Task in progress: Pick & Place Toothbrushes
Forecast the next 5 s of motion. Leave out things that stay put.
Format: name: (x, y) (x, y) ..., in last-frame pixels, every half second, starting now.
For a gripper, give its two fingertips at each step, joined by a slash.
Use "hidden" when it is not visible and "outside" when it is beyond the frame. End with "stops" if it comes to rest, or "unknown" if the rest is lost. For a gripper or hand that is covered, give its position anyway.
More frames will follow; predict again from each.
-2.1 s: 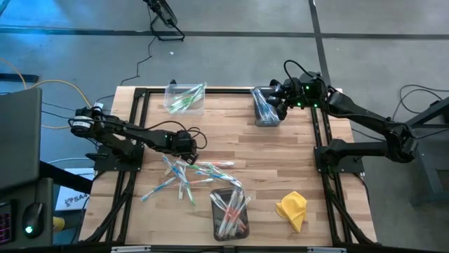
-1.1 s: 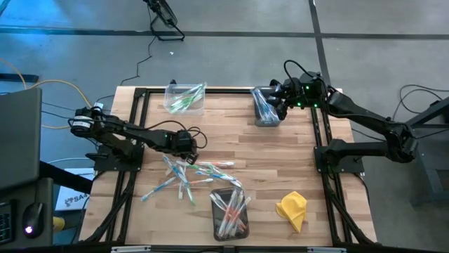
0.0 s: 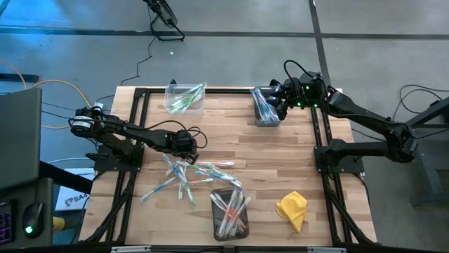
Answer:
red wrapped toothbrush: (178, 161) (178, 161) (178, 161) (181, 159) (186, 155) (193, 145) hidden hidden (219, 137) (225, 178) (228, 210)
blue wrapped toothbrush: (176, 171) (176, 171) (176, 171) (178, 170) (181, 168) (187, 167) (186, 172) stops
green wrapped toothbrush: (195, 167) (195, 167) (195, 167) (196, 166) (198, 165) (200, 163) stops
robot's left gripper: (186, 152)/(186, 153) (186, 152)/(186, 153) (186, 152)/(187, 152) (189, 151)/(190, 152) (194, 147)/(195, 147) (202, 136)/(203, 136) (213, 123)/(214, 123) (222, 111)/(223, 112) (231, 126)/(232, 126) (234, 160)/(235, 161) (242, 191)/(243, 192)

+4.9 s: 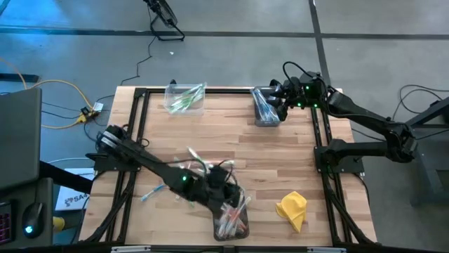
red wrapped toothbrush: (228, 208) (229, 216) (229, 217) (229, 215) stops
robot's left gripper: (239, 186)/(240, 187) (240, 201)/(241, 202) (239, 204)/(240, 205) (238, 205)/(242, 208) (239, 202)/(244, 205) (237, 193)/(241, 196) (228, 182)/(232, 185) (204, 161)/(208, 165) (185, 143)/(189, 147) (174, 136)/(178, 141) (178, 133)/(180, 139)

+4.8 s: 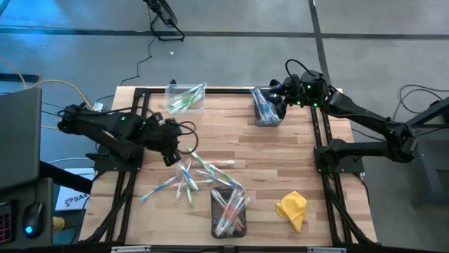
blue wrapped toothbrush: (186, 173) (186, 173) (186, 173) (186, 173) (186, 173) (186, 173) (186, 173) (188, 172) (190, 171) (194, 169) (198, 169)
green wrapped toothbrush: (188, 188) (188, 188) (188, 188) (188, 188) (188, 188) (188, 188) (188, 188) (188, 187) (187, 185) (192, 181) (199, 176)
robot's left gripper: (176, 135)/(179, 141) (180, 130)/(180, 137) (182, 135)/(180, 141) (182, 144)/(178, 149) (184, 156)/(180, 161) (184, 162)/(180, 166) (184, 166)/(181, 170) (184, 167)/(181, 171) (185, 167)/(181, 171) (184, 168)/(183, 170) (186, 164)/(185, 165)
robot's right gripper: (265, 97)/(268, 91) (266, 95)/(269, 89) (266, 95)/(269, 90) (264, 97)/(268, 91) (265, 98)/(269, 93) (265, 98)/(269, 93) (265, 98)/(269, 93) (261, 102)/(265, 97) (258, 107)/(261, 102) stops

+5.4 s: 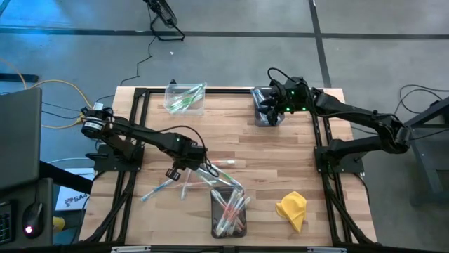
blue wrapped toothbrush: (199, 168) (201, 169) (201, 168) (202, 165) (202, 159) (203, 152) (215, 124) (236, 94) (244, 91) (248, 96) (250, 97)
robot's left gripper: (185, 164)/(185, 165) (183, 164)/(183, 166) (186, 163)/(183, 167) (186, 164)/(185, 166) (183, 163)/(183, 163) (189, 154)/(189, 154) (205, 123)/(205, 123) (230, 98)/(230, 98) (240, 94)/(240, 94) (243, 102)/(243, 102) (247, 107)/(247, 107)
robot's right gripper: (257, 109)/(260, 104) (257, 110)/(260, 104) (257, 110)/(260, 104) (257, 110)/(260, 105) (257, 110)/(260, 105) (257, 112)/(259, 106) (269, 108)/(271, 102) (275, 100)/(276, 93) (263, 99)/(264, 92) (249, 102)/(250, 95) (247, 102)/(247, 95)

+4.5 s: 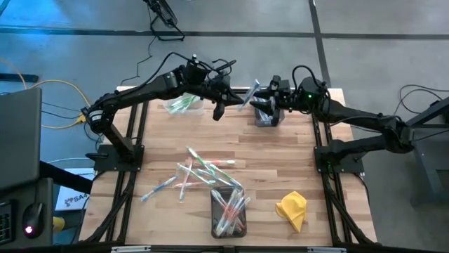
blue wrapped toothbrush: (248, 96) (250, 97) (252, 98) (253, 99) (253, 99) (253, 99) (253, 100) (254, 100) (256, 100) (264, 95) (270, 93)
robot's left gripper: (243, 102)/(243, 102) (247, 107)/(247, 107) (248, 105)/(248, 105) (248, 106)/(248, 106) (248, 105)/(248, 106) (248, 102)/(248, 108) (249, 101)/(249, 108) (247, 103)/(246, 110) (230, 99)/(229, 106) (213, 106)/(212, 113) (211, 106)/(211, 113)
robot's right gripper: (249, 102)/(250, 95) (247, 102)/(247, 95) (247, 100)/(247, 97) (247, 99)/(247, 99) (247, 99)/(247, 99) (247, 99)/(247, 99) (246, 101)/(247, 100) (248, 100)/(248, 99) (249, 97)/(249, 97) (257, 91)/(258, 90) (267, 89)/(268, 89)

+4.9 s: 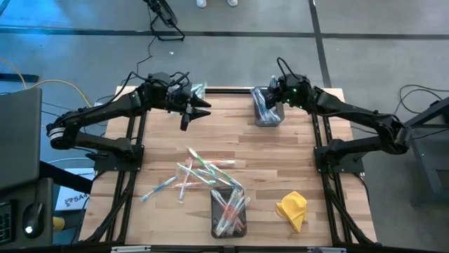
blue wrapped toothbrush: (270, 92) (269, 96) (267, 101) (266, 104) stops
robot's left gripper: (211, 106)/(211, 113) (211, 106)/(211, 113) (211, 106)/(211, 113) (210, 109)/(210, 115) (210, 109)/(210, 115) (211, 107)/(211, 113) (209, 126)/(208, 132) (200, 136)/(200, 143) (199, 142)/(198, 148) (199, 150)/(198, 156) (199, 155)/(197, 161)
robot's right gripper: (268, 88)/(268, 88) (268, 92)/(269, 92) (272, 96)/(273, 96) (270, 97)/(275, 96) (266, 88)/(270, 86) (262, 93)/(264, 90) (261, 94)/(263, 91) stops

